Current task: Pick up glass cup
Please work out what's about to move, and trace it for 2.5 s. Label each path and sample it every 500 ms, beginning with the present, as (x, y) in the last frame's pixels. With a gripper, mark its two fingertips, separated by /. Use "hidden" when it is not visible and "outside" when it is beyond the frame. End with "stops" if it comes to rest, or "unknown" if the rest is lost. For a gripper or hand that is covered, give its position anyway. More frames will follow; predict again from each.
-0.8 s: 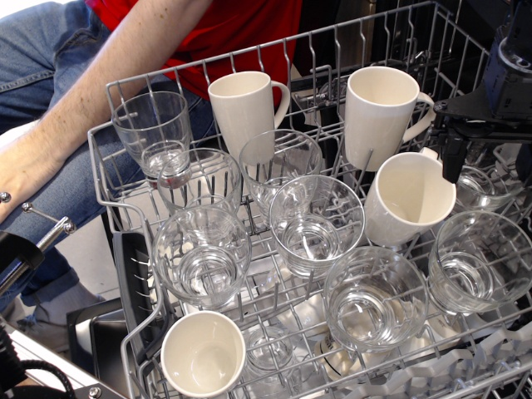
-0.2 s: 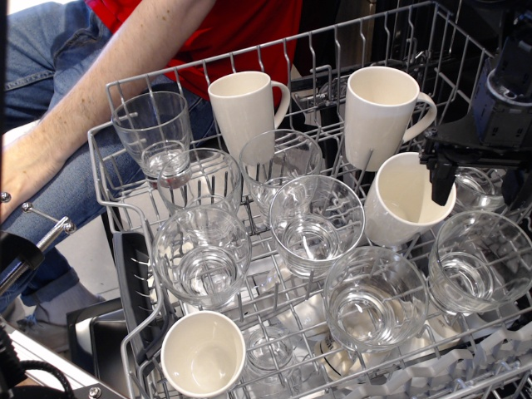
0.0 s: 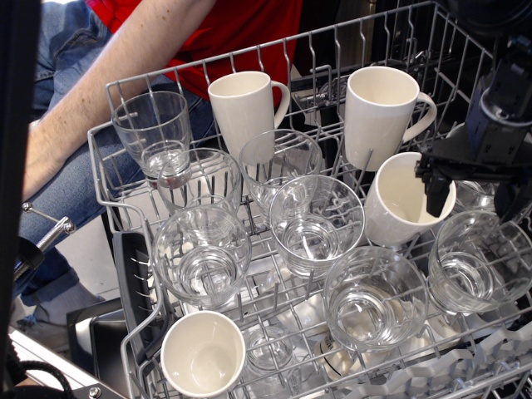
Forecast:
clear glass cup: (480, 263) (480, 263) (480, 263) (480, 263) (483, 259) (489, 254)
black robot gripper: (434, 216)/(503, 222) (426, 231)/(492, 235) (420, 244)/(482, 247) (423, 259)/(483, 257) (433, 262)/(467, 260) (443, 267)/(464, 261)

